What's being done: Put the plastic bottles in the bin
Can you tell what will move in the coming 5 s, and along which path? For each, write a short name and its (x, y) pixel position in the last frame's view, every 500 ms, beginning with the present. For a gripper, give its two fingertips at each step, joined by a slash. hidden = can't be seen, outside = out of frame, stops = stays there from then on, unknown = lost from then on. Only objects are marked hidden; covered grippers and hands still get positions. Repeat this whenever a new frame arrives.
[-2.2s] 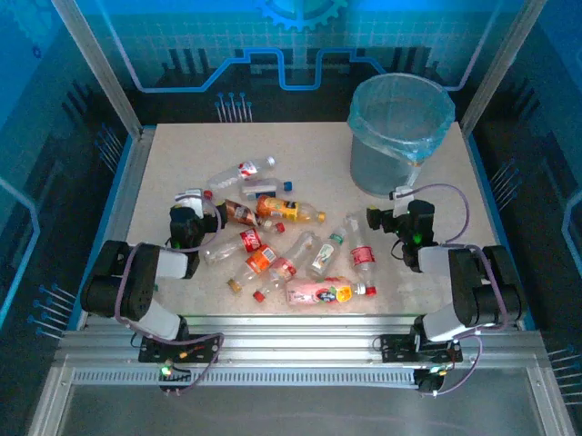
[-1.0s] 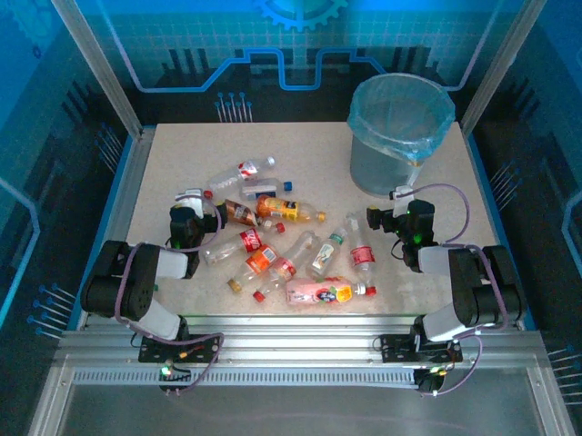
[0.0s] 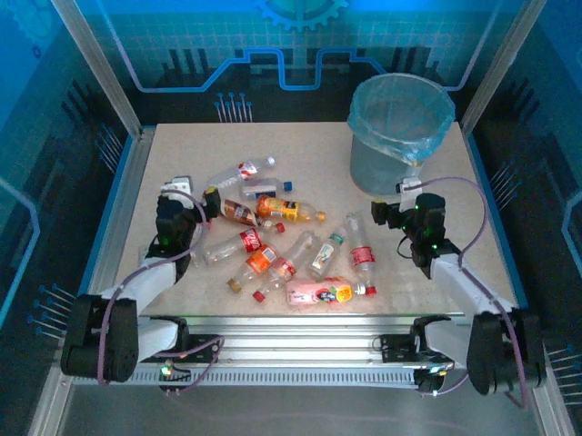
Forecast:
robot's left gripper: (178, 191)/(210, 188) (192, 179)/(223, 179) (250, 183)/(277, 197) (273, 201)/(295, 220) (274, 202)/(296, 221) (273, 202)/(296, 221) (272, 203)/(295, 222) (272, 204)/(294, 223) (272, 205)/(295, 224) (274, 200)/(297, 220) (281, 184)/(305, 206)
robot's right gripper: (378, 200)/(407, 195) (371, 220)/(398, 217) (351, 241)/(375, 235) (344, 245)/(368, 237) (340, 246)/(364, 237) (346, 228)/(369, 221) (343, 220)/(364, 215) (343, 221)/(365, 216) (346, 221)/(362, 217) (354, 213)/(370, 209) (351, 198)/(368, 190)

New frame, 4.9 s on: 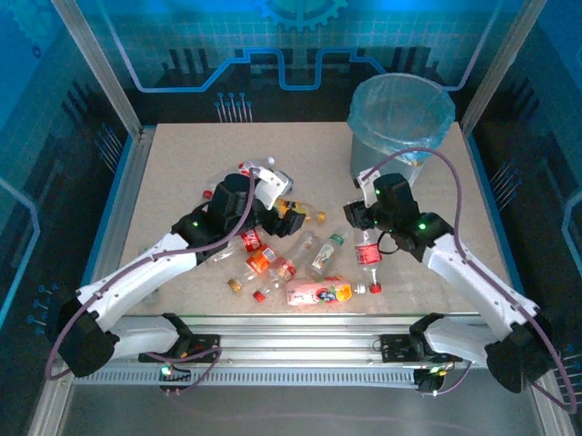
robot's left gripper: (280, 190)/(303, 211) (282, 154)/(309, 177) (280, 143)/(308, 164) (278, 143)/(308, 163) (279, 144)/(309, 164) (279, 145)/(309, 166) (279, 147)/(309, 168) (276, 165)/(304, 186) (312, 229)/(326, 264) (330, 272)/(327, 310) (325, 283)/(321, 310)
robot's right gripper: (350, 206)/(367, 199) (351, 116)/(371, 107) (342, 44)/(364, 35) (363, 14)/(386, 8) (355, 62)/(376, 56) (355, 74)/(383, 68) (331, 81)/(360, 73) (328, 184)/(351, 175) (358, 263)/(375, 268) (362, 280)/(375, 293) (356, 278)/(366, 293)

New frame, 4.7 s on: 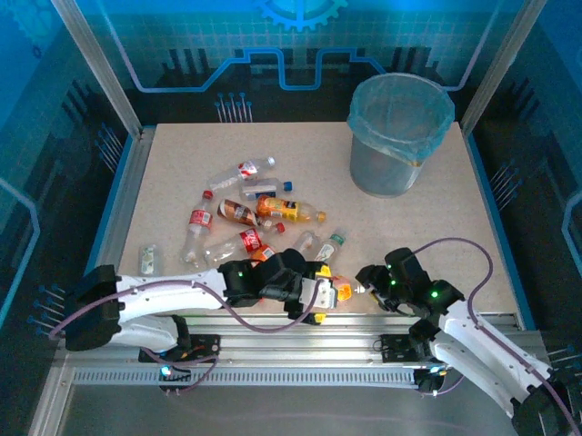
pink juice bottle: (323, 292) (324, 292) (324, 290) (325, 290) (333, 281) (340, 246) (341, 169) (355, 75) hidden hidden hidden
robot's left gripper: (329, 277)/(324, 312) (322, 285)/(319, 308) (320, 285)/(317, 305) (319, 285)/(317, 305) (325, 274)/(323, 298) (318, 222)/(329, 251) (275, 158)/(300, 174) (280, 160)/(305, 174) (284, 164)/(309, 177) stops
robot's right gripper: (359, 278)/(370, 292) (357, 282)/(366, 297) (356, 278)/(362, 291) (356, 279)/(362, 291) (365, 273)/(369, 281) (377, 223)/(385, 228) (356, 137)/(368, 136) (372, 24)/(387, 22) (382, 65)/(393, 62) (381, 108)/(390, 105) (384, 115)/(393, 113)

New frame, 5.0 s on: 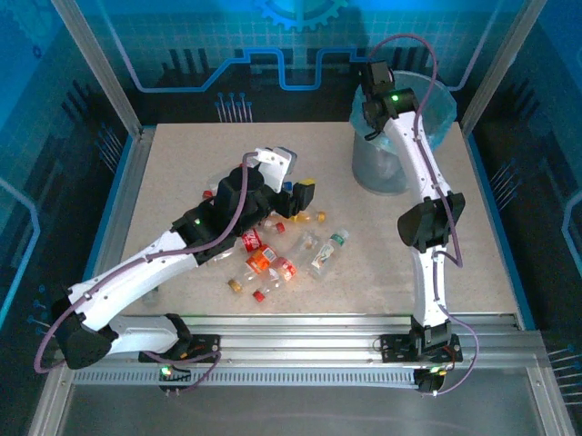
robot's left gripper: (286, 168)/(310, 180) (287, 168)/(311, 181) (287, 168)/(311, 181) (283, 173)/(308, 185) (262, 191)/(287, 202) (273, 215)/(295, 229) (309, 248)/(321, 269) (314, 258)/(323, 279) (315, 257)/(324, 277) (316, 247)/(327, 268) (311, 236)/(324, 256)
robot's right gripper: (384, 115)/(393, 113) (379, 117)/(397, 114) (373, 113)/(393, 110) (357, 83)/(384, 80) (318, 174)/(338, 168) (341, 223)/(359, 226) (339, 228)/(354, 237) (332, 229)/(345, 240) (334, 230)/(343, 238) (337, 230)/(344, 237) (344, 220)/(353, 225)

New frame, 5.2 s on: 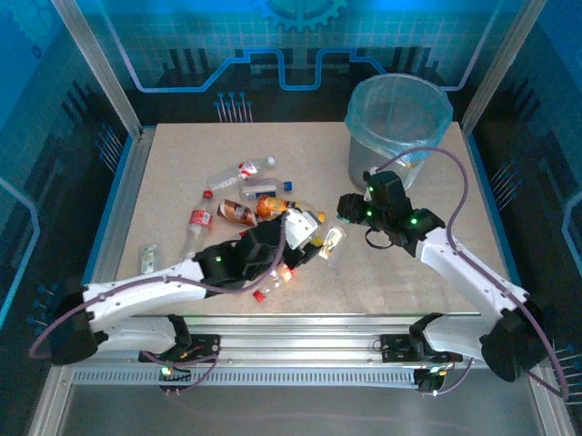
clear tea bottle with green band: (334, 239) (342, 170) (356, 113) hidden hidden hidden hidden hidden hidden hidden (369, 144)
bin with blue liner: (397, 134) (397, 134) (397, 134) (397, 134) (396, 135) (391, 136) (381, 138) (377, 139) stops
robot's left gripper: (301, 218)/(318, 237) (278, 198)/(300, 213) (280, 192)/(302, 206) (278, 192)/(300, 205) (275, 196)/(297, 208) (272, 195)/(294, 207) (272, 196)/(294, 207) (271, 197)/(294, 209) (270, 197)/(294, 208) (251, 204)/(277, 213) (214, 222)/(241, 221)
robot's right gripper: (343, 204)/(354, 206) (348, 127)/(364, 126) (359, 53)/(377, 51) (362, 65)/(377, 61) (367, 87)/(380, 84) (367, 107)/(379, 107) (359, 113)/(371, 114) (351, 110)/(372, 112) (351, 100)/(373, 102) (331, 124)/(355, 122) (269, 203)/(287, 191)

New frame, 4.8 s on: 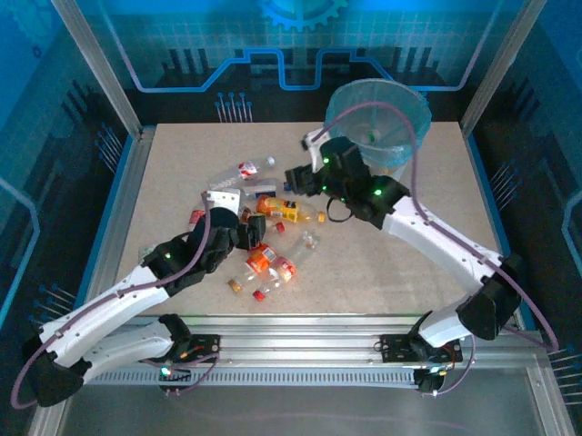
clear bottle with red cap: (287, 265) (287, 265) (287, 265) (289, 266) (292, 267) (296, 266) (304, 236) (320, 161) (347, 117) hidden hidden
robot's left gripper: (231, 212)/(259, 215) (197, 229)/(221, 224) (247, 242)/(266, 247) (274, 257)/(290, 268) (277, 264)/(291, 275) (278, 266)/(291, 277) (281, 231)/(298, 243) (267, 203)/(286, 213) (269, 205)/(288, 214) (268, 205)/(288, 214) (277, 212)/(296, 221)
robot's right gripper: (291, 171)/(313, 163) (274, 221)/(295, 210) (304, 238)/(330, 241) (303, 235)/(324, 247) (300, 237)/(318, 251) (302, 239)/(314, 249) (315, 212)/(331, 216) (325, 135)/(347, 130) (354, 68)/(379, 64) (354, 87)/(376, 82) (357, 111)/(376, 107)

